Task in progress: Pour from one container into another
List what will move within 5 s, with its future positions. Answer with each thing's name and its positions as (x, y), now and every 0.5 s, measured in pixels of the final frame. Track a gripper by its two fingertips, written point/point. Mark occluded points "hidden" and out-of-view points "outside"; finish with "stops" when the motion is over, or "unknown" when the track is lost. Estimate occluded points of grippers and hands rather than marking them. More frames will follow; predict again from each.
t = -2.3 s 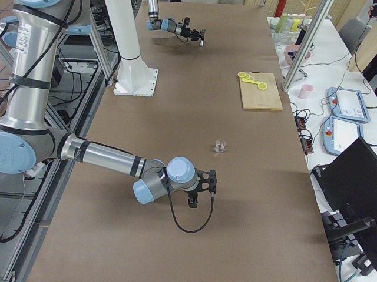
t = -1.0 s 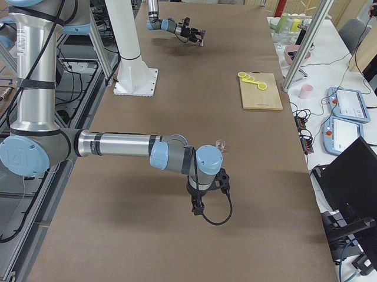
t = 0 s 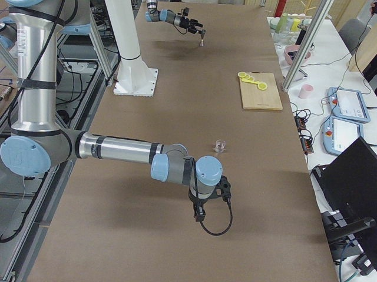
robot's left gripper: (202, 28)/(201, 34) (202, 22)/(199, 28) (203, 21)/(200, 28) (208, 26)/(205, 34) (216, 31)/(213, 39) (223, 33)/(219, 42) (223, 36)/(220, 45) (223, 29)/(220, 38) (224, 22)/(221, 32) (226, 20)/(223, 28) (227, 9)/(224, 16)

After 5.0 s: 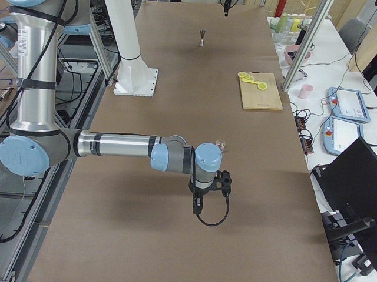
robot's left gripper: (227, 10)/(224, 17) (219, 2)/(217, 7) outside/(206, 4) outside/(201, 3) outside/(202, 2) outside/(204, 2) stops
robot's right gripper: (196, 188)/(196, 209) (196, 188)/(196, 208) (196, 187)/(196, 208) (196, 184)/(196, 205) (197, 183)/(197, 204) (197, 182)/(197, 203) (197, 182)/(198, 202) (197, 181)/(198, 202) (198, 179)/(198, 200) stops

